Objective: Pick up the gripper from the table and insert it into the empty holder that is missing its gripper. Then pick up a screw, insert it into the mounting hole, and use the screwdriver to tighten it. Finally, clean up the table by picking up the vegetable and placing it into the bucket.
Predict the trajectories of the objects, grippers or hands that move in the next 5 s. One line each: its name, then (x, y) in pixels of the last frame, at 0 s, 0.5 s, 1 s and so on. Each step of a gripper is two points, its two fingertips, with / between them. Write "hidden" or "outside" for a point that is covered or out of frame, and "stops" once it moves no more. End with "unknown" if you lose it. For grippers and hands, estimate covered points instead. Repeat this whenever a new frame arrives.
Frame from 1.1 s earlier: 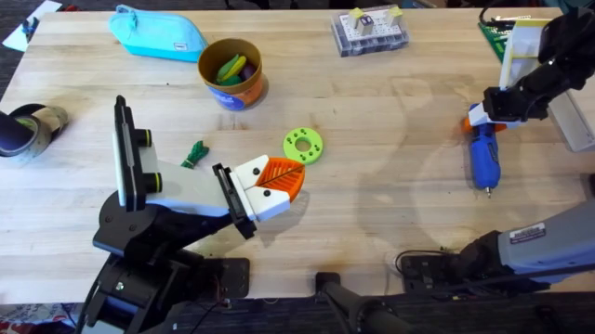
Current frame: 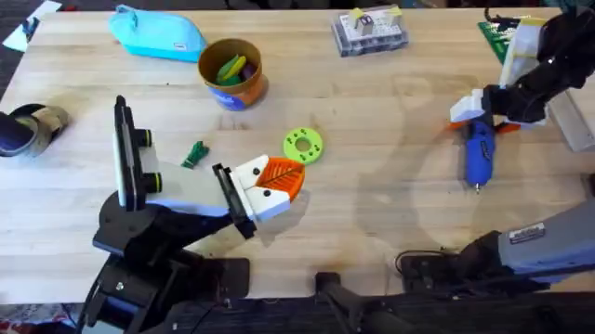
blue electric screwdriver: (481, 140) (482, 142) (482, 143) (502, 126) (530, 106) (485, 71) (407, 59) (343, 67) (279, 74) (266, 77) (265, 79)
right gripper: (444, 128)/(496, 131) (456, 133)/(490, 133) (459, 132)/(488, 134) (487, 109)/(515, 114) (523, 80)/(548, 88) (477, 49)/(497, 48) (391, 47)/(413, 32) (321, 60)/(348, 35) (251, 73)/(283, 38) (237, 77)/(270, 40) (236, 79)/(268, 43)

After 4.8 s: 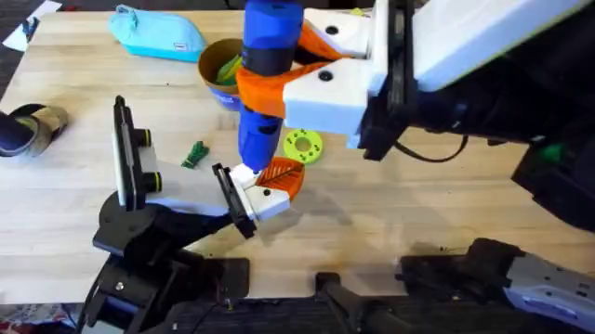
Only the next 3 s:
blue electric screwdriver: (266, 78) (264, 81) (262, 83) (263, 85) (262, 79) (301, 54) (369, 79)
right gripper: (237, 78)/(270, 41) (235, 81)/(266, 45) (233, 83)/(264, 48) (234, 84)/(265, 50) (233, 78)/(264, 44) (277, 50)/(307, 17) (349, 78)/(370, 56)

